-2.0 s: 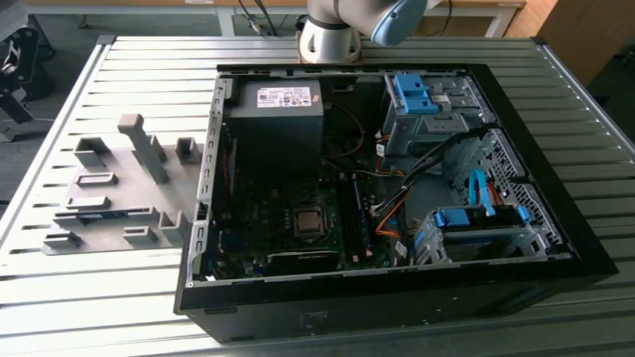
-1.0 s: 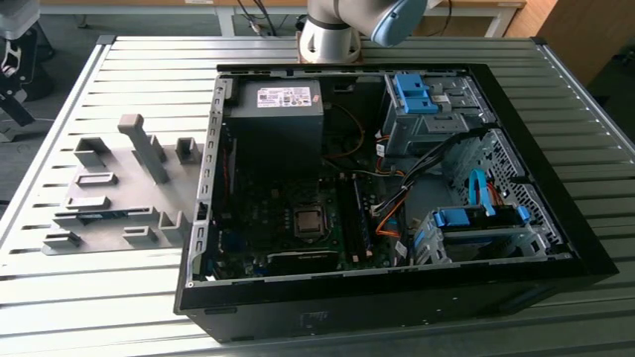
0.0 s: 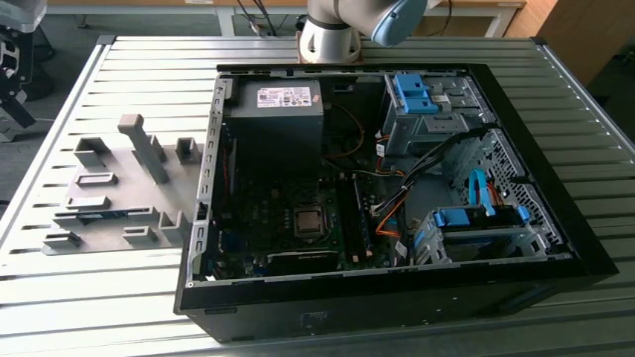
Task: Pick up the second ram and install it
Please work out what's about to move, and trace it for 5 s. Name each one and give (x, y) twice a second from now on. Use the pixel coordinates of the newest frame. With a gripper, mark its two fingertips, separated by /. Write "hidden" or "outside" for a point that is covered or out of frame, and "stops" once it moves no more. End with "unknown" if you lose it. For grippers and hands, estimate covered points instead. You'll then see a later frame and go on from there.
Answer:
gripper: (25, 137)/(24, 137) (25, 138)/(24, 138) (25, 139)/(24, 139) (25, 140)/(24, 141) (25, 141)/(25, 142) (25, 142)/(24, 142) (25, 142)/(24, 142) (27, 140)/(23, 145) (28, 140)/(23, 147) (30, 141)/(24, 151) (31, 145)/(26, 155)

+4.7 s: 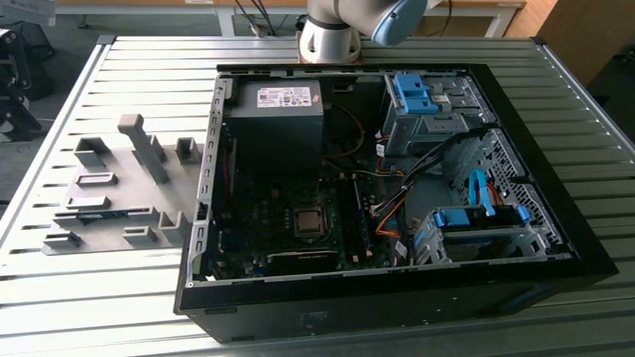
gripper: (31, 143)/(24, 153) (32, 145)/(26, 155) (32, 145)/(26, 155) (33, 146)/(27, 157) (35, 148)/(29, 158) (36, 149)/(31, 160) (37, 151)/(32, 161) (38, 151)/(32, 161) (38, 151)/(32, 161) (39, 153)/(34, 163) (41, 157)/(36, 166)

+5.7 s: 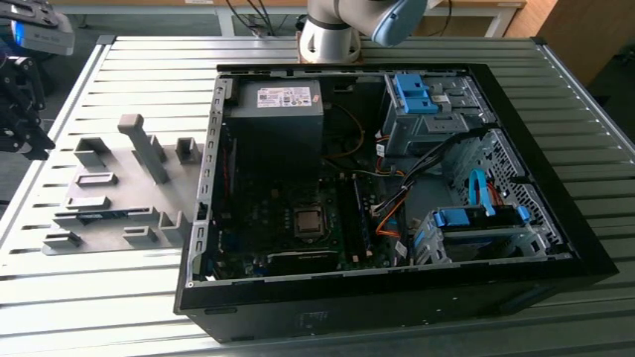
gripper: (45, 161)/(40, 171) (49, 166)/(44, 176) (53, 170)/(48, 181) (60, 176)/(53, 190) (60, 176)/(53, 190) (61, 177)/(54, 191) (62, 178)/(55, 192) (63, 179)/(56, 193) stops

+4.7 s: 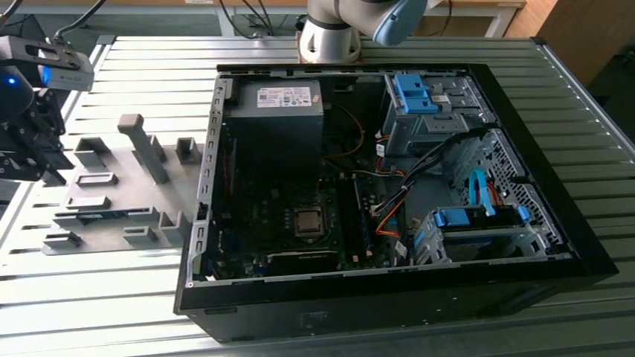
gripper: (64, 181)/(58, 195) (66, 183)/(60, 197) (68, 185)/(61, 199) (68, 185)/(61, 199) (68, 185)/(62, 199) (70, 187)/(63, 201) (72, 191)/(66, 205) (74, 195)/(68, 209) (77, 198)/(71, 212) stops

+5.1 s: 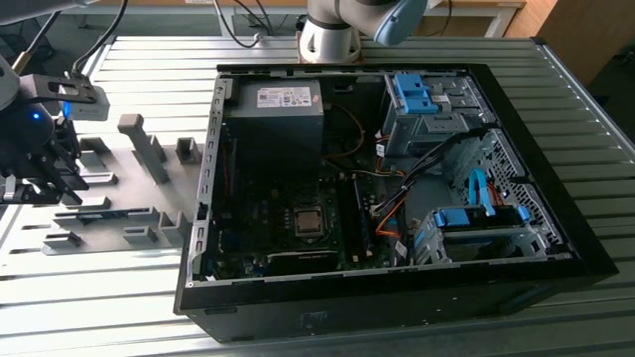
gripper: (80, 200)/(74, 214) (80, 200)/(74, 214) (82, 198)/(73, 217) (85, 199)/(76, 221) (88, 202)/(80, 224) (92, 205)/(83, 227) (95, 208)/(86, 230) (97, 211)/(89, 232) (99, 214)/(94, 231) stops

